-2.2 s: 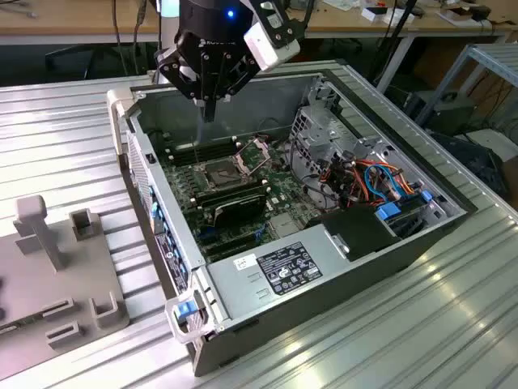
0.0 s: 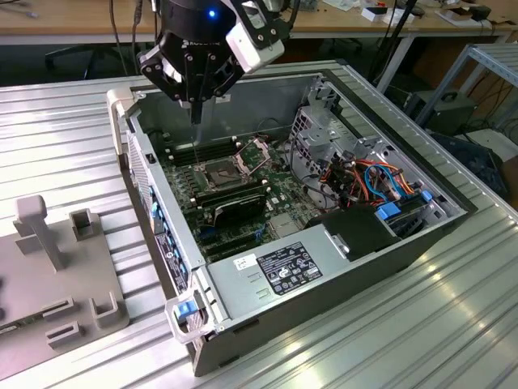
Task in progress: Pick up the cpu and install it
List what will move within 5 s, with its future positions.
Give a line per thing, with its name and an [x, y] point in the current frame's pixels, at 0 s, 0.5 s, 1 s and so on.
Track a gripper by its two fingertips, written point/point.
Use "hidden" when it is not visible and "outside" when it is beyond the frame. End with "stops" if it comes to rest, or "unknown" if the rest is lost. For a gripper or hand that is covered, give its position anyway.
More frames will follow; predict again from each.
gripper: [195, 121]/[195, 121] [188, 122]/[187, 122] [181, 123]/[180, 123] [177, 124]/[177, 124] [177, 124]/[177, 124] [177, 124]/[176, 124] [175, 124]/[174, 124] [171, 125]/[171, 125] [169, 125]/[169, 125] stops

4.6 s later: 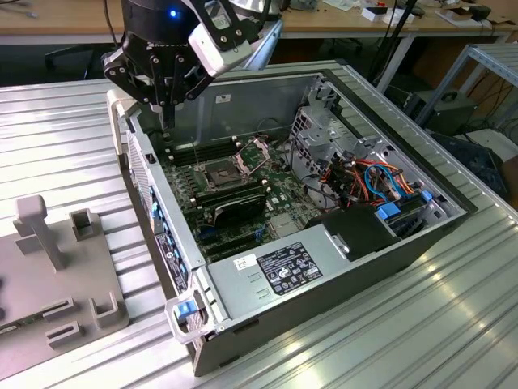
gripper: [169, 125]/[168, 125] [167, 125]/[166, 126] [166, 126]/[166, 126] [165, 126]/[165, 126] [164, 126]/[164, 126] [163, 126]/[163, 126] [163, 126]/[163, 126] [163, 126]/[163, 126] [160, 127]/[160, 127] [156, 127]/[155, 127] [155, 127]/[155, 127]

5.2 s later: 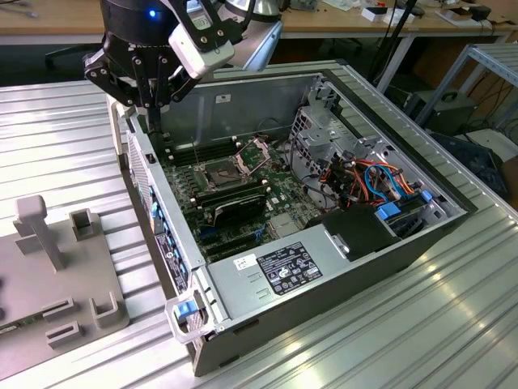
gripper: [155, 127]/[155, 127] [155, 127]/[155, 127] [152, 128]/[152, 128] [148, 129]/[148, 129] [142, 130]/[142, 130] [135, 131]/[134, 131] [123, 132]/[122, 132] [111, 133]/[110, 133] [94, 135]/[93, 135] [73, 137]/[73, 137] [51, 139]/[50, 139]

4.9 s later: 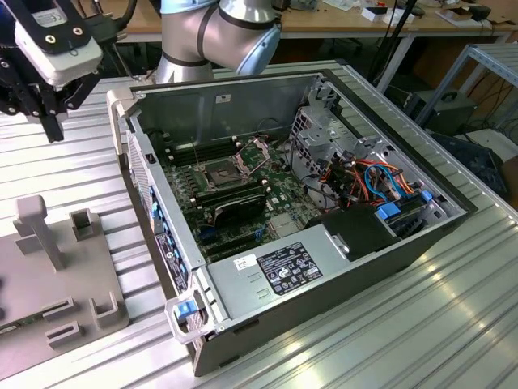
gripper: [54, 138]/[53, 139] [36, 140]/[36, 140] [19, 142]/[18, 142] [1, 143]/[0, 143] outside outside outside outside outside outside outside

